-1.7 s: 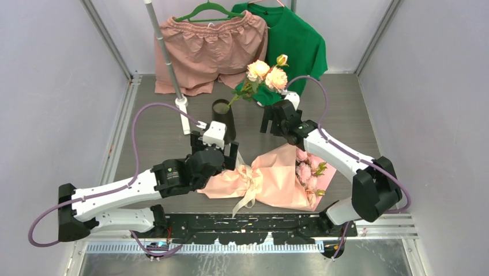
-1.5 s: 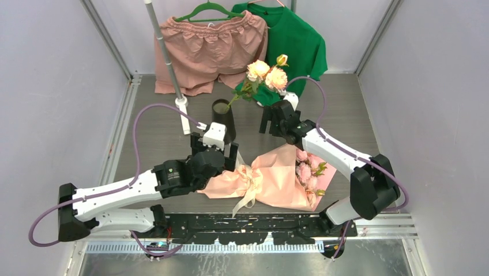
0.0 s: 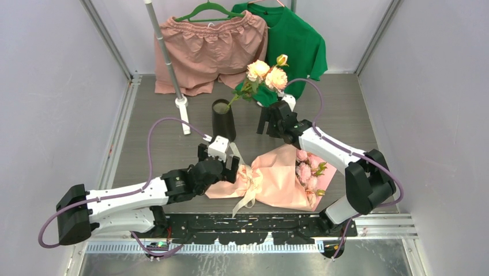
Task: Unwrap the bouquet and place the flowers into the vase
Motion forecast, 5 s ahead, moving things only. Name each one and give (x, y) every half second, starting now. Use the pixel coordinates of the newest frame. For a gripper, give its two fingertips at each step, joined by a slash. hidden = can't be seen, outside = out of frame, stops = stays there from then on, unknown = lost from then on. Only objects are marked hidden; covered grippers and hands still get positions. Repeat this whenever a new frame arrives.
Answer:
peach rose stem: (259, 80) (259, 80) (259, 80) (259, 80) (259, 80) (259, 80) (259, 80) (259, 80) (258, 81) (254, 79) (250, 76)
robot's left gripper: (215, 156)/(238, 164) (229, 151)/(249, 160) (253, 158)/(254, 158) (255, 155)/(256, 155) (252, 147)/(252, 148) (250, 146)/(250, 146) (256, 142)/(256, 142) (258, 141)/(259, 141) (233, 139)/(233, 139) (235, 140)/(236, 140) (230, 135)/(230, 135)
robot's right gripper: (260, 128)/(279, 131) (264, 122)/(284, 126) (278, 124)/(281, 124) (285, 122)/(285, 122) (286, 124)/(286, 124) (285, 125)/(285, 125) (287, 125)/(287, 125) (289, 122)/(289, 122) (308, 117)/(308, 117) (305, 119)/(305, 119) (304, 121)/(304, 121)

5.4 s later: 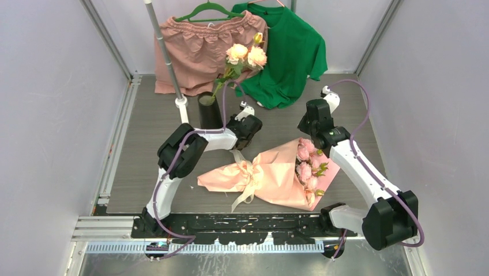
cream ribbon: (247, 178) (247, 178) (247, 178) (247, 178) (247, 178) (247, 178) (247, 178) (247, 178) (247, 178) (250, 180) (257, 180)
black vase: (210, 114) (206, 112) (203, 111) (197, 113) stops
peach rose stem: (239, 66) (229, 56) (219, 51) (206, 48) (206, 48) (212, 50) stops
robot's left gripper: (224, 127)/(225, 128) (221, 122)/(222, 122) (220, 121)/(220, 121) (214, 119)/(214, 119) (214, 119)/(215, 119) (225, 123)/(239, 128) (224, 138)/(243, 148) (223, 141)/(242, 150) (222, 145)/(241, 153) (225, 154)/(246, 161) (228, 158)/(249, 165)
robot's right gripper: (304, 122)/(304, 122) (302, 123)/(302, 123) (302, 123)/(302, 123) (302, 123)/(302, 123) (302, 123)/(302, 123) (296, 121)/(306, 126) (276, 132)/(291, 134) (248, 172)/(264, 171) (266, 187)/(280, 190) (281, 178)/(293, 184) (275, 166)/(287, 172)

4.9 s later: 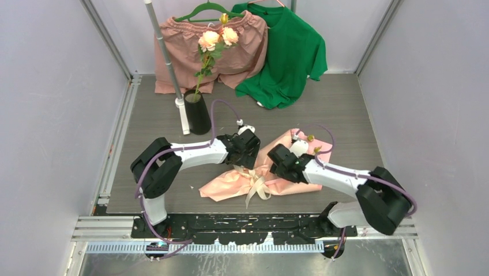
bouquet wrapped in pink paper: (275, 167) (270, 158) (269, 150) (269, 150) (268, 149) (267, 149) (271, 140) (273, 136) (272, 136) (270, 136) (267, 137)
cream ribbon: (254, 181) (271, 170) (275, 160) (274, 161) (273, 162) (270, 162) (267, 152) (266, 147) (265, 147) (263, 149) (260, 151)
robot's left gripper: (228, 158)/(249, 165) (234, 161)/(255, 168) (234, 159)/(254, 166) (234, 148)/(257, 155) (246, 153)/(266, 159) (254, 144)/(275, 147) (255, 136)/(273, 134) (259, 131)/(277, 129) (257, 131)/(274, 128) (256, 131)/(274, 128) (252, 133)/(269, 131)
robot's right gripper: (276, 169)/(288, 174) (272, 144)/(284, 148) (269, 131)/(281, 135) (277, 115)/(291, 121) (285, 140)/(300, 144) (286, 153)/(301, 156) (285, 148)/(299, 152) (284, 148)/(298, 151) (292, 156)/(296, 156) (287, 143)/(305, 149) (285, 153)/(308, 152)

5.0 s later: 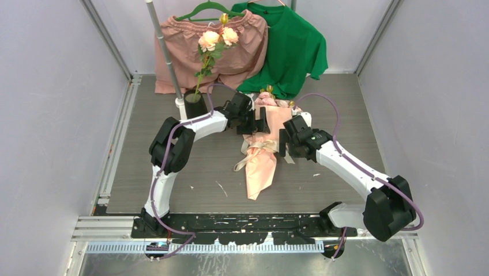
cream ribbon: (260, 151) (258, 151) (258, 151) (258, 150) (261, 149) (264, 147) (268, 146) (274, 144) (279, 144) stops
robot's left gripper: (252, 133)/(269, 131) (248, 131)/(266, 130) (247, 130)/(264, 128) (246, 130)/(263, 128) (246, 130)/(263, 128) (238, 126)/(257, 128) (229, 143)/(248, 141) (243, 142)/(259, 133) (241, 148)/(254, 136) (247, 147)/(254, 138) (249, 141)/(250, 140)
robot's right gripper: (285, 152)/(308, 152) (278, 161)/(299, 156) (281, 158)/(297, 152) (288, 154)/(288, 154) (294, 139)/(294, 139) (301, 128)/(301, 128) (306, 125)/(306, 125) (320, 124)/(320, 124) (340, 120)/(340, 120) stops

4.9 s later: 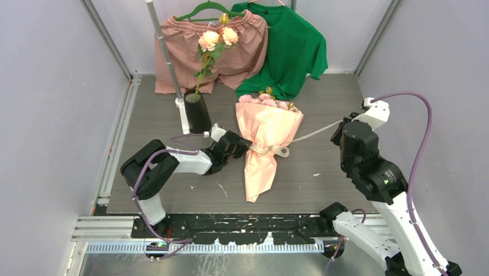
cream ribbon: (280, 146) (283, 146) (278, 145) (274, 146) (273, 151) (270, 153) (269, 154) (270, 150) stops
robot's left gripper: (248, 144)/(250, 141) (246, 136)/(246, 136) (224, 129)/(225, 129) (200, 131)/(201, 130) (190, 137)/(209, 132) (224, 149)/(244, 149) (232, 177)/(252, 179) (248, 167)/(267, 168) (254, 158)/(272, 158) (251, 161)/(268, 161) (244, 166)/(262, 166)
robot's right gripper: (342, 123)/(342, 123) (338, 123)/(338, 123) (344, 120)/(344, 120) (376, 115)/(376, 115) (345, 119)/(370, 128) (292, 130)/(309, 134) (275, 134)/(291, 137) (270, 137)/(285, 139) (272, 127)/(287, 130) (269, 113)/(284, 115) (268, 141)/(283, 139)

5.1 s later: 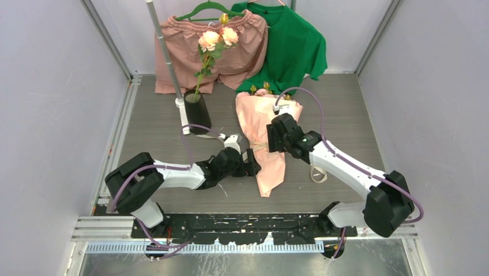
bouquet wrapped in pink paper: (268, 135) (268, 135) (268, 135) (268, 135) (268, 136) (267, 138) (269, 138) (273, 139) (276, 140) stops
cream ribbon: (268, 148) (268, 149) (268, 148) (268, 147) (265, 147) (262, 146) (263, 149) (265, 150) (276, 145) (301, 134) (325, 126)
robot's left gripper: (242, 167)/(260, 167) (237, 168)/(255, 168) (235, 169)/(254, 169) (235, 169)/(254, 169) (236, 169)/(254, 169) (235, 170)/(253, 170) (239, 144)/(258, 145) (256, 127)/(273, 124) (259, 133)/(276, 129) stops
robot's right gripper: (272, 144)/(286, 142) (275, 150)/(288, 147) (277, 142)/(289, 140) (283, 140)/(283, 140) (287, 132)/(287, 132) (290, 125)/(290, 125) (293, 128)/(293, 128) (293, 131)/(293, 131) (299, 124)/(299, 124) (337, 99)/(337, 99) (403, 87)/(403, 87)

